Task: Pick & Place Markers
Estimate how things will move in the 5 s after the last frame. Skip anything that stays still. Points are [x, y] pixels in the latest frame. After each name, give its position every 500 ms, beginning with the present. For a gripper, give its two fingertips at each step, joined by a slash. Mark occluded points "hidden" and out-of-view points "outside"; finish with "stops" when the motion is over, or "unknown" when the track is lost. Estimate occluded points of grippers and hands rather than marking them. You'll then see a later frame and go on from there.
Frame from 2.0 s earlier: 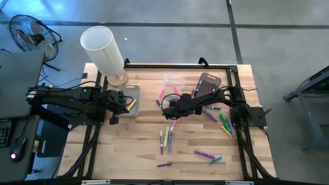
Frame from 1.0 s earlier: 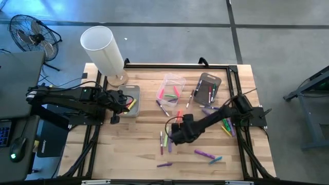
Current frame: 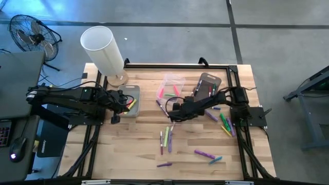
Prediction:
robot's right gripper: [187, 106]/[190, 106] [184, 103]/[188, 104] [186, 101]/[190, 101] [187, 101]/[190, 102] [188, 103]/[188, 103] [186, 111]/[186, 111] [188, 108]/[188, 108] [177, 109]/[177, 109] [175, 111]/[175, 111] [177, 112]/[179, 110] [179, 114]/[180, 112]

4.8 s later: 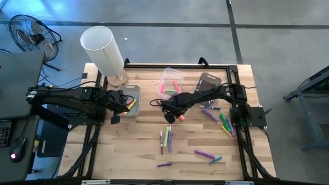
orange marker: [179, 115] [179, 116] [177, 117] [176, 118] [174, 119] [174, 119] [174, 119] [174, 119] [174, 119] hidden [174, 119]
robot's left gripper: [129, 111]/[129, 111] [129, 111]/[129, 111] [129, 111]/[129, 111] [129, 111]/[129, 111] [129, 111]/[129, 111] [129, 111]/[129, 111] [131, 108]/[131, 109] [142, 100]/[144, 106] [157, 106]/[161, 110] [165, 125]/[169, 129] [163, 129]/[168, 133]
robot's right gripper: [177, 114]/[179, 112] [180, 115]/[181, 114] [181, 117]/[182, 116] [182, 120]/[183, 120] [198, 98]/[198, 98] [206, 94]/[207, 94] [205, 94]/[208, 93] [205, 95]/[207, 94] [205, 99]/[207, 97] stops

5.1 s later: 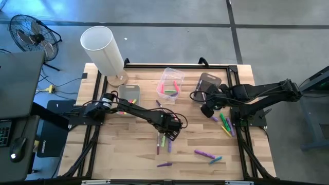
light green highlighter: [164, 137] [161, 135] [155, 122] [131, 98] [128, 98] stops
white marker with maroon cap: [158, 143] [139, 140] [114, 129] [105, 119] stops
robot's left gripper: [163, 129]/[168, 133] [164, 128]/[165, 129] [160, 114]/[162, 115] [132, 90]/[134, 91] [126, 97]/[129, 98] [134, 91]/[137, 94] [145, 102]/[146, 106] [142, 110]/[142, 110] [133, 108]/[133, 108] [129, 110]/[129, 110] [128, 111]/[128, 111]
robot's right gripper: [205, 101]/[207, 99] [205, 101]/[207, 99] [204, 100]/[205, 98] [197, 99]/[199, 98] [195, 97]/[196, 96] [194, 96]/[196, 95] [194, 96]/[196, 95] [188, 107]/[188, 107] [176, 114]/[176, 114] [175, 119]/[177, 118] [175, 121]/[178, 119]

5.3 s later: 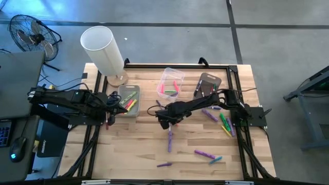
light gray bin: [128, 101] [128, 101] [128, 101] [128, 101] [128, 101] [128, 109] [128, 113] [128, 114] [129, 116] [130, 106] [131, 96]
orange marker: [175, 119] hidden hidden hidden [171, 83] stops
light green highlighter: [129, 98] [129, 98] [129, 98] [129, 98] [129, 98] hidden hidden hidden [130, 121] [130, 110] [131, 100]
robot's left gripper: [127, 111]/[127, 111] [128, 110]/[128, 110] [127, 110]/[127, 110] [127, 109]/[128, 110] [132, 106]/[134, 109] [135, 127]/[139, 129] [135, 126]/[139, 128] [125, 145]/[130, 147] [127, 136]/[132, 137] [130, 115]/[136, 116] [127, 113]/[132, 115]
robot's right gripper: [176, 121]/[177, 120] [173, 103]/[174, 102] [170, 84]/[171, 83] [171, 87]/[176, 84] [182, 97]/[186, 93] [195, 113]/[198, 110] stops

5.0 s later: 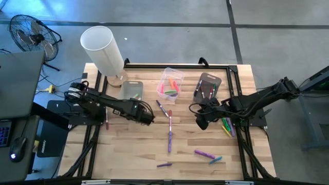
white marker with maroon cap: [107, 119] [107, 119] [107, 119] hidden hidden hidden hidden [140, 121] [154, 110] [167, 106] [168, 107]
robot's left gripper: [127, 113]/[132, 115] [118, 130]/[124, 131] [111, 131]/[115, 132] [105, 127]/[109, 128] [105, 126]/[109, 126] [108, 127]/[109, 127] [115, 143]/[116, 143] [135, 138]/[135, 138] [154, 122]/[155, 123] [164, 118]/[164, 118] [164, 119]/[164, 119]
robot's right gripper: [195, 115]/[197, 112] [195, 115]/[197, 112] [194, 115]/[197, 112] [194, 113]/[196, 110] [193, 110]/[196, 107] [193, 110]/[195, 107] [193, 112]/[196, 109] [189, 117]/[190, 113] [170, 118]/[170, 114] [168, 111]/[168, 107] [167, 105]/[168, 101]

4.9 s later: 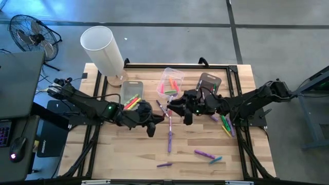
white marker with maroon cap: [168, 106] [168, 107] [169, 104] [175, 99] [190, 91] [201, 86] [199, 89] stops
robot's left gripper: [164, 118]/[164, 119] [163, 119]/[164, 120] [164, 115]/[165, 118] [155, 99]/[158, 104] [137, 90]/[140, 95] [132, 91]/[135, 97] [131, 108]/[133, 110] [133, 124]/[133, 125] [130, 119]/[130, 119] [130, 124]/[130, 124] [131, 125]/[131, 125]
robot's right gripper: [167, 105]/[168, 102] [168, 103]/[168, 100] [168, 102]/[168, 100] [180, 86]/[180, 86] [207, 84]/[208, 84] [205, 84]/[208, 84] [206, 90]/[207, 90] [193, 112]/[193, 112] [197, 130]/[197, 130] [204, 153]/[205, 149] [203, 156]/[204, 152]

